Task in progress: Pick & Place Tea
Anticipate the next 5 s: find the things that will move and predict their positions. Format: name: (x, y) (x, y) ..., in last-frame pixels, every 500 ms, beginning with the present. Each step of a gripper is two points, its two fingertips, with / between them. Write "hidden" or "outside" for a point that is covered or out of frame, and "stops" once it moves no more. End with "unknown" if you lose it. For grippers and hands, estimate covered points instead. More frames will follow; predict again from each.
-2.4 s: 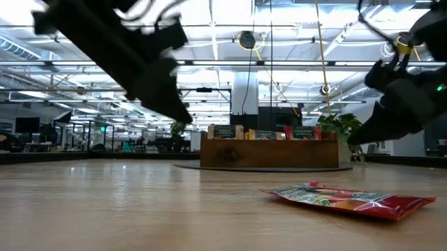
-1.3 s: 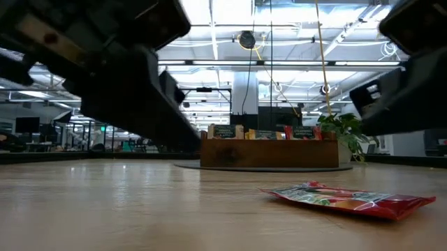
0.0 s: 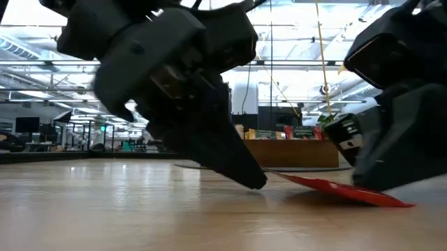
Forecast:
red strawberry tea packet: (339, 190) (333, 185) (326, 177) (322, 174) (320, 173) (320, 172) (321, 167) (320, 165) (318, 165) (316, 172) (312, 185)
robot's left gripper: (265, 187)/(265, 187) (264, 184)/(265, 186) (273, 169)/(277, 172) (277, 176)/(284, 172) (271, 187)/(284, 174) (267, 176)/(279, 159) (274, 167)/(286, 151) (283, 156)/(295, 137) (283, 157)/(294, 138) (275, 164)/(287, 145) (264, 150)/(275, 133)
robot's right gripper: (353, 203)/(353, 203) (335, 206)/(335, 206) (335, 206)/(335, 206) (334, 205)/(334, 205) (331, 205)/(331, 205) (333, 208)/(333, 208) (335, 212)/(335, 212) (336, 215)/(336, 215) (338, 220)/(338, 220) (348, 231)/(348, 231) (347, 229)/(347, 229)

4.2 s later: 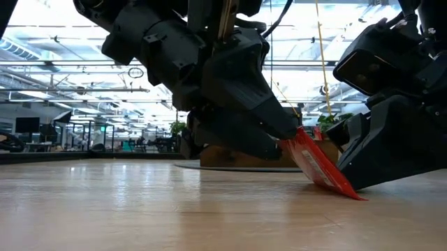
red strawberry tea packet: (318, 165) (314, 177) (313, 184) (314, 184) (320, 184) (332, 185) (347, 185) (353, 185) (347, 185) (347, 187) (342, 185)
robot's left gripper: (282, 157)/(294, 138) (271, 160)/(283, 141) (245, 168)/(255, 157) (288, 124)/(297, 106) (279, 181)/(290, 175) (276, 227)/(287, 227) (277, 223)/(289, 225) (295, 245)/(307, 249) (296, 240)/(309, 243) (298, 238)/(311, 242) (304, 207)/(314, 209)
robot's right gripper: (347, 230)/(347, 230) (348, 231)/(348, 231) (345, 226)/(345, 226) (334, 206)/(334, 206) (332, 201)/(332, 201) (362, 75)/(362, 75) (399, 160)/(385, 176) (372, 198)/(380, 216) (429, 232)/(432, 247) (407, 232)/(407, 232) (383, 184)/(383, 184)

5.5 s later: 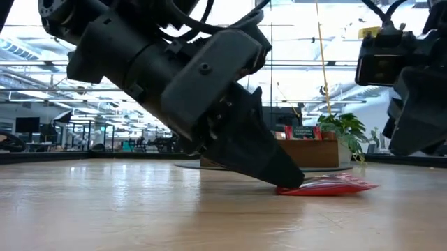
red strawberry tea packet: (327, 185) (356, 175) (355, 175) (345, 145) (328, 78) (328, 56) (322, 52) (322, 55) stops
robot's left gripper: (292, 185)/(302, 188) (306, 207)/(319, 208) (307, 208)/(320, 209) (316, 161)/(327, 159) (267, 6)/outside (274, 16)/(281, 5) (297, 43)/(304, 32) (289, 48)/(297, 41) (300, 41)/(307, 31) (312, 29)/(313, 28) (311, 29)/(312, 29)
robot's right gripper: (395, 164)/(395, 164) (375, 197)/(379, 207) (367, 200)/(368, 207) (359, 187)/(359, 188) (345, 71)/(345, 71) (347, 53)/(347, 53) (333, 56)/(333, 56) (340, 62)/(340, 62) (339, 61)/(339, 61) (339, 61)/(339, 61) (341, 63)/(336, 66)

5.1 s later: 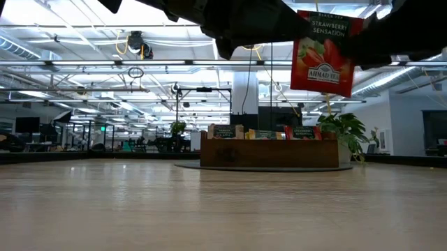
red strawberry tea packet: (325, 54) (332, 36) (332, 36) (335, 33) (327, 42) (327, 46) (333, 49) (338, 60) (318, 76) (303, 90) (303, 101)
robot's left gripper: (311, 29)/(311, 29) (313, 18)/(313, 18) (312, 18)/(312, 18) (311, 23)/(311, 23) (279, 9)/(284, 1) outside outside (151, 31)/(150, 29) (155, 39)/(155, 38) (164, 54)/(164, 54) (166, 54)/(166, 54)
robot's right gripper: (338, 57)/(330, 63) (358, 2)/(331, 35) (347, 32)/(340, 40) (341, 34)/(340, 34) (330, 44)/(329, 44) (333, 49)/(333, 49) (336, 57)/(336, 57) (345, 60)/(345, 60) (317, 81)/(317, 81) (307, 87)/(307, 87) (298, 109)/(298, 109)

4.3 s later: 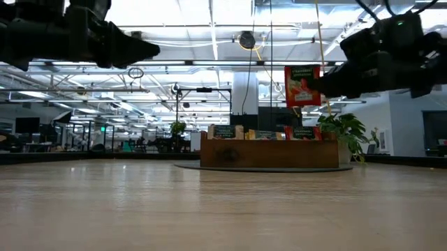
red strawberry tea packet: (302, 86) (303, 96) (304, 107) (305, 118) (307, 127) (309, 136) (309, 136) (310, 134) (309, 133) (311, 137) (311, 138)
robot's left gripper: (162, 49)/(162, 48) (165, 54)/(165, 54) stops
robot's right gripper: (306, 88)/(306, 88) (302, 108)/(302, 108) (304, 115)/(304, 115) (309, 123)/(309, 123) (311, 133)/(311, 133) (311, 132)/(310, 133) (308, 126)/(307, 126) (308, 127)/(308, 127) (309, 131)/(309, 131) (309, 132)/(309, 132) (302, 106)/(301, 108)

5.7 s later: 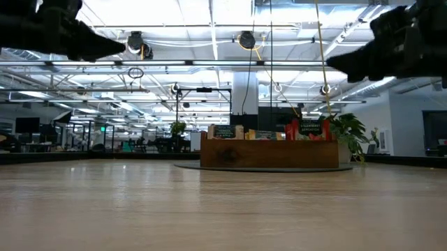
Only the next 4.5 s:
robot's left gripper: (129, 48)/(129, 48) (124, 70)/(124, 70) (123, 70)/(123, 70) (121, 71)/(121, 71) (117, 83)/(117, 83) (107, 60)/(107, 60) (109, 37)/(109, 37) (96, 31)/(96, 30) (94, 56)/(94, 56) (96, 57)/(94, 57)
robot's right gripper: (330, 76)/(329, 76) (335, 84)/(335, 84) (343, 74)/(343, 74) (349, 95)/(349, 95) (353, 91)/(352, 91) (353, 92)/(353, 92) (353, 88)/(353, 88) (354, 82)/(354, 82) (353, 84)/(353, 84) (352, 80)/(352, 80)

